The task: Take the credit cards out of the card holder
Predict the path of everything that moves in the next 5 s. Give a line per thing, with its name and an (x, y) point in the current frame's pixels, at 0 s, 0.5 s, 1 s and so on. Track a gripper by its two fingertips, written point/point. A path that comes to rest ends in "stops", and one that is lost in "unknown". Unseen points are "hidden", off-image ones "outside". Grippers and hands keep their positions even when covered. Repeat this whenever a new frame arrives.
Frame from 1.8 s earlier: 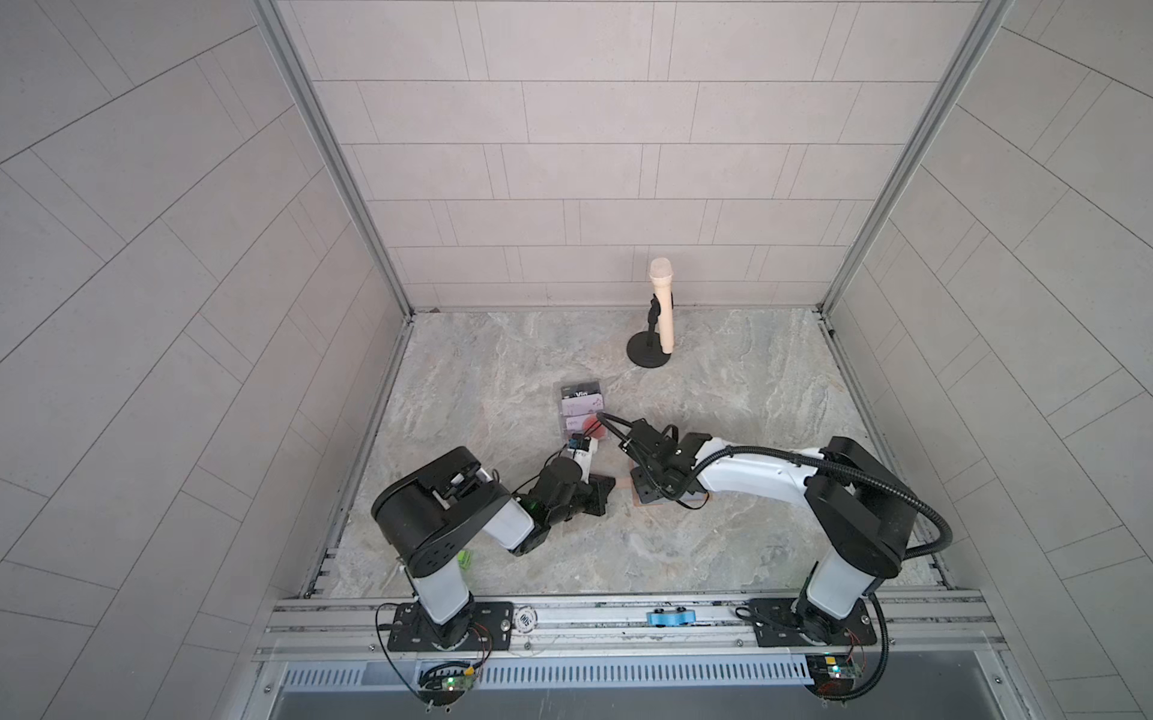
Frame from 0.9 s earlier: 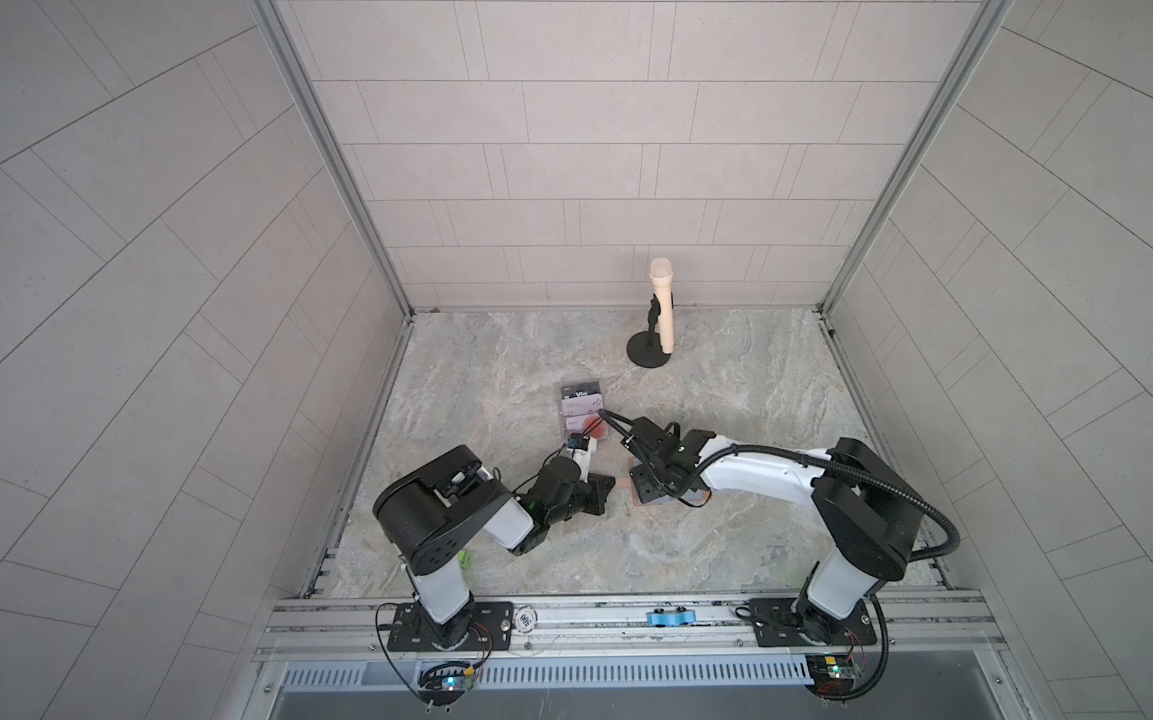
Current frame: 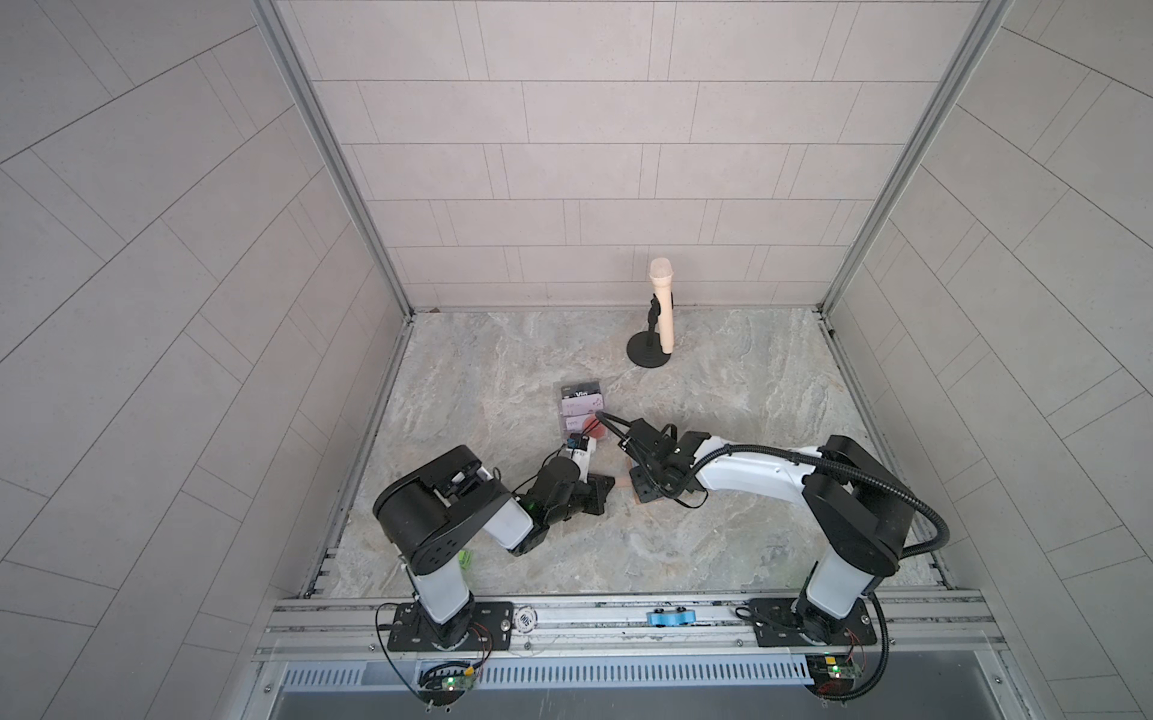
right gripper: (631, 473)/(632, 470) (635, 471)/(637, 468) (640, 470)/(642, 466) (646, 468)/(647, 465) (662, 460)/(663, 455) (667, 460)/(669, 448) (657, 468)/(662, 445) stops

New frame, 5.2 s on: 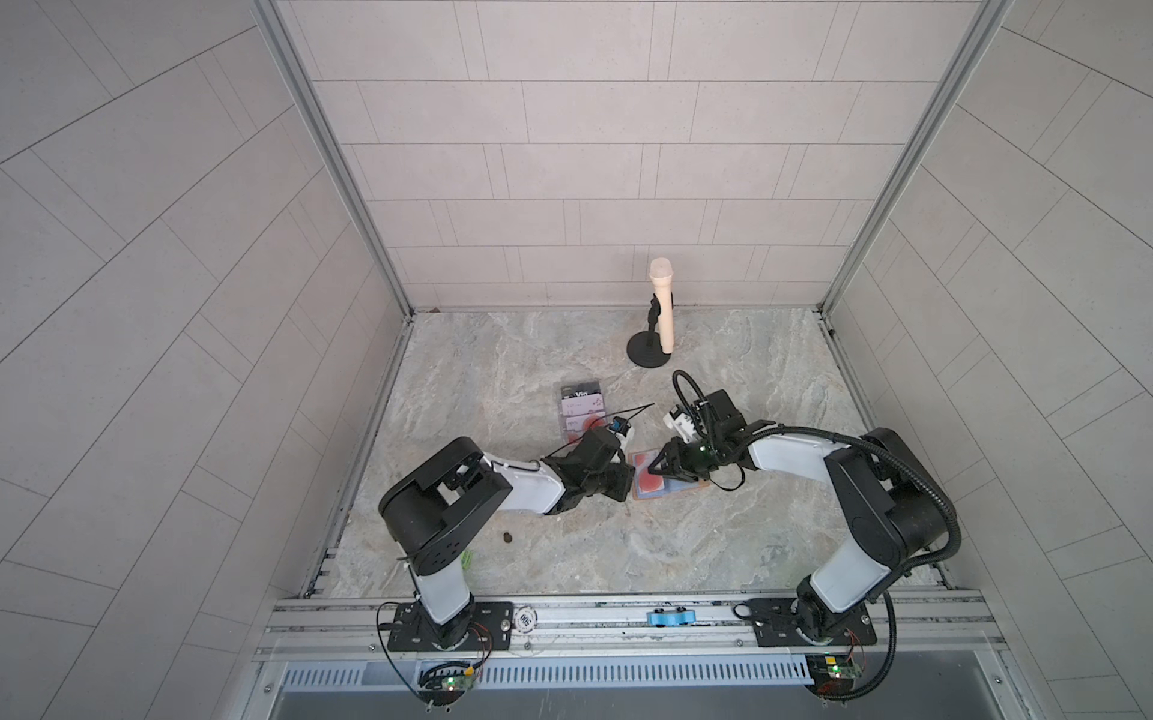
red and white credit card: (650, 473) (649, 473) (648, 473) (647, 472) (647, 470) (649, 466) (654, 464) (679, 457) (666, 452) (652, 455) (646, 457)
left gripper: (636, 470)/(634, 466) (636, 470)/(634, 466) (637, 469)/(635, 466) (640, 468)/(638, 464) (639, 469)/(637, 466) (638, 472)/(636, 468) (638, 472)/(636, 468) (638, 473)/(636, 470) (638, 445)/(638, 440) (641, 457)/(638, 450) (641, 458)/(640, 452)
right gripper: (649, 472)/(665, 448) (645, 475)/(661, 450) (643, 475)/(657, 453) (641, 473)/(651, 460) (643, 470)/(647, 464) (645, 463)/(647, 459) (656, 463)/(658, 459) (681, 459)/(683, 455) (669, 450)/(669, 447) (656, 455)/(656, 451) (649, 459)/(649, 455)

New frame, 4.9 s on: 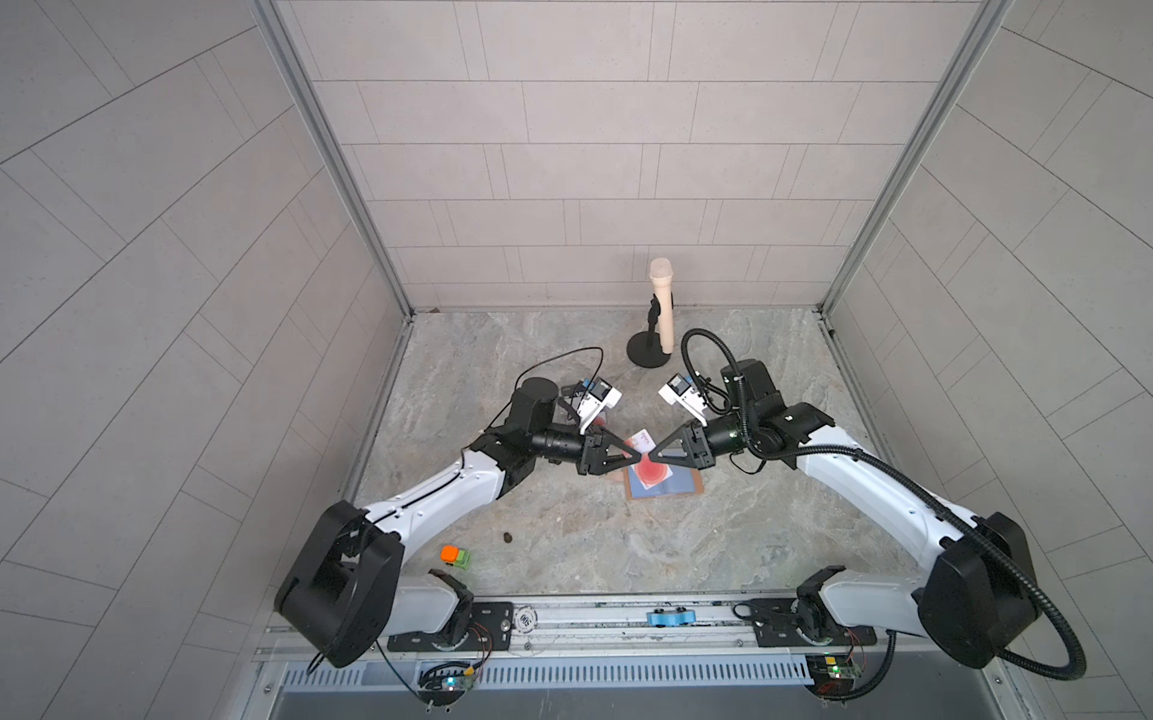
red and white credit card: (647, 457) (643, 454) (636, 432) (625, 397) (620, 386) (619, 395) (623, 440) (617, 467) (610, 473) (606, 472) (602, 468)
left gripper: (641, 459)/(640, 452) (640, 456)/(640, 451) (634, 436)/(633, 432) (623, 402)/(622, 398) (619, 390)/(617, 386) (616, 398)/(612, 391) (608, 434)/(597, 411) (606, 461)/(598, 441) (604, 470)/(601, 459) stops
right gripper: (649, 459)/(649, 455) (650, 457)/(650, 452) (651, 444)/(651, 438) (643, 414)/(645, 407) (629, 396)/(631, 391) (629, 403)/(631, 399) (638, 443)/(639, 438) (634, 466)/(634, 461) (628, 470)/(628, 466) (624, 469)/(624, 464) (623, 464)/(627, 448)

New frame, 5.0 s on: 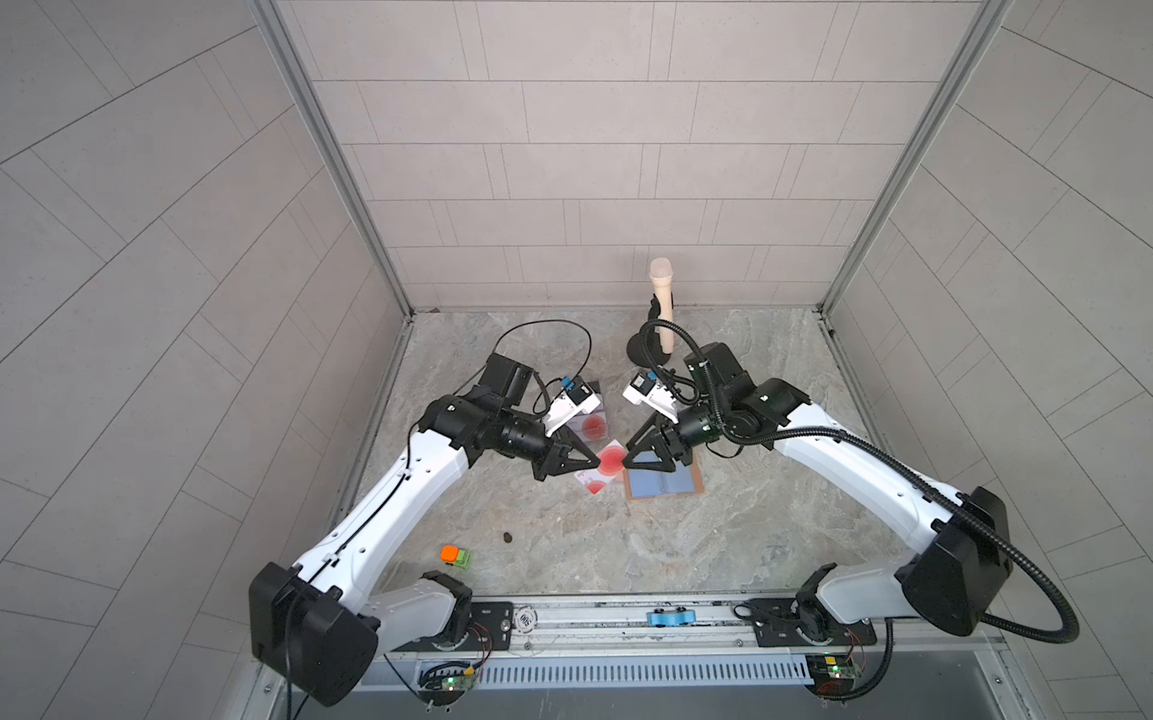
red and white credit card: (602, 468) (588, 425) (584, 419) (584, 418) (584, 418) (584, 418) (584, 419) (584, 422) stops
left gripper: (598, 464)/(598, 461) (586, 425)/(585, 421) (582, 415)/(582, 411) (583, 411)/(583, 407) (584, 409)/(584, 405) (582, 409)/(582, 405) (582, 412)/(582, 408) (584, 416)/(584, 413) (585, 419)/(585, 415) (584, 423)/(589, 413) (534, 417)/(549, 389)
right gripper: (623, 464)/(627, 448) (683, 459)/(664, 438) (709, 462)/(693, 433) (712, 461)/(697, 431) (713, 461)/(697, 430) (713, 460)/(698, 428) (713, 459)/(699, 427) (714, 459)/(699, 427) (715, 457)/(701, 427) (715, 457)/(701, 425) (718, 443)/(713, 411)

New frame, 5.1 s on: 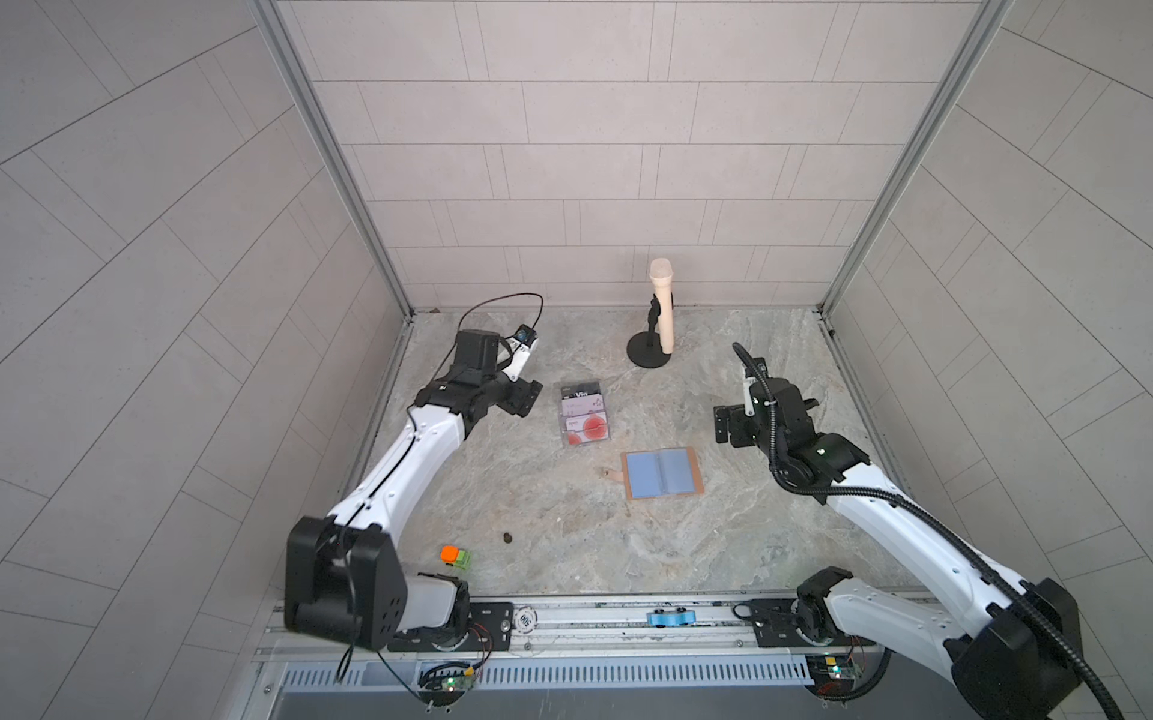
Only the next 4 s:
left gripper: (526, 416)/(542, 385) (499, 463)/(515, 432) (498, 443)/(512, 411) (496, 433)/(509, 402) stops
right gripper: (719, 441)/(715, 409) (746, 425)/(744, 396) (740, 438)/(738, 411) stops

